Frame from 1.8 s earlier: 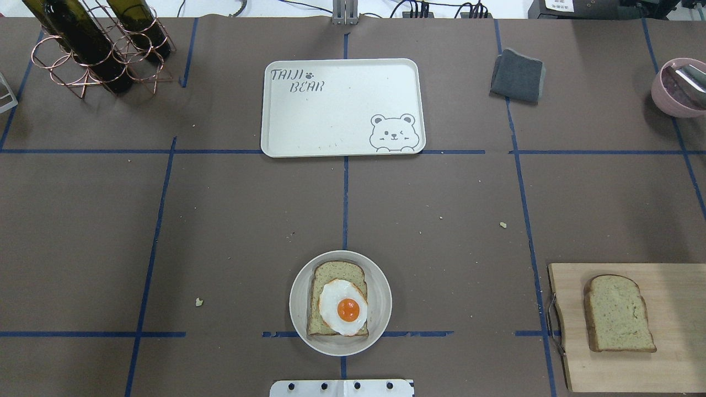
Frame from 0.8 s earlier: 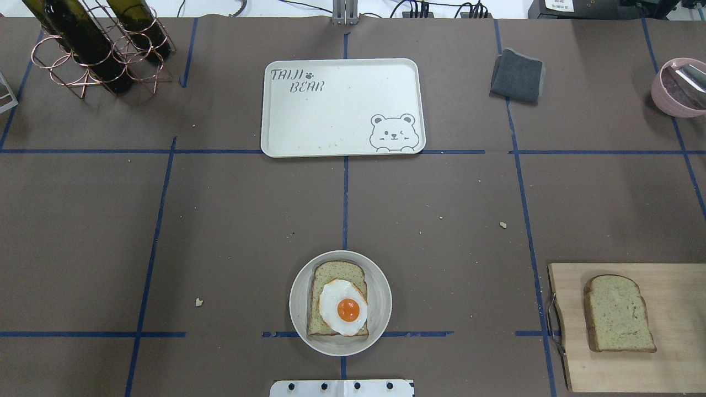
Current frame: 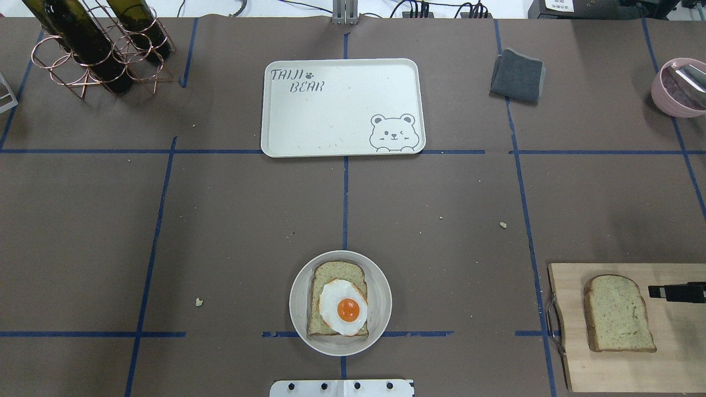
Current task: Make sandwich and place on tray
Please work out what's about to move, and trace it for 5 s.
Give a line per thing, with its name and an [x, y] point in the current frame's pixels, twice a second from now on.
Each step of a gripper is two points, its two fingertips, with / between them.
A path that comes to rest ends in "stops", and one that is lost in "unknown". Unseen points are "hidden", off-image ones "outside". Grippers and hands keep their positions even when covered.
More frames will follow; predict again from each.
plain bread slice: [619, 314] [619, 314] [617, 315] [610, 315] [560, 300] [506, 283] [417, 285] [347, 292] [340, 297] stops
robot's right gripper: [639, 292]/[666, 290] [622, 304]/[648, 301] [614, 310]/[636, 307] [616, 308]/[619, 308] [598, 306]/[601, 305] [531, 279]/[533, 279] [417, 270]/[419, 271] [365, 287]/[368, 287] [353, 292]/[361, 293] [371, 254]/[407, 261] [470, 189]/[511, 192]

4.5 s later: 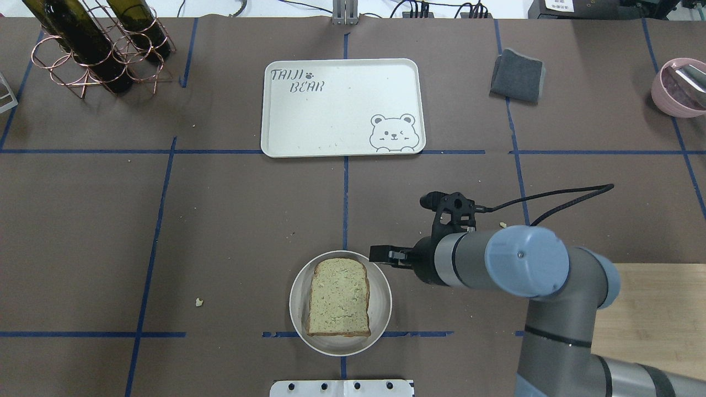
plain bread slice: [339, 298] [339, 298] [339, 298] [339, 298] [339, 298] [339, 298] [339, 298] [342, 298] [347, 271] [344, 178] [340, 111]
round white plate: [340, 302] [340, 302] [340, 302] [340, 302] [340, 302] [340, 302] [340, 302] [344, 303] [348, 277] [343, 183] [338, 116]
sandwich base bread slice: hidden hidden hidden hidden hidden hidden hidden hidden hidden [341, 182] [337, 117]
robot's left gripper: outside outside outside [94, 119]/[127, 136] [209, 222]/[248, 224] [262, 283]/[293, 281] [282, 298]/[302, 297] [296, 304]/[298, 304] [302, 279]/[303, 279] [297, 179]/[299, 179] [298, 106]/[299, 106]
robot's right gripper: [369, 257]/[404, 263] [466, 190]/[507, 193] [605, 180]/[645, 173] outside outside outside stops

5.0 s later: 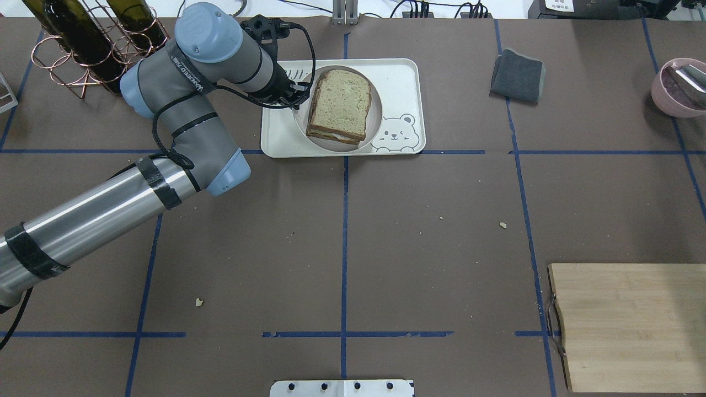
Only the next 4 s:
robot's left gripper: [297, 105]/[298, 105] [292, 106]/[295, 107] [248, 88]/[282, 93] [136, 69]/[175, 87] outside outside outside outside outside

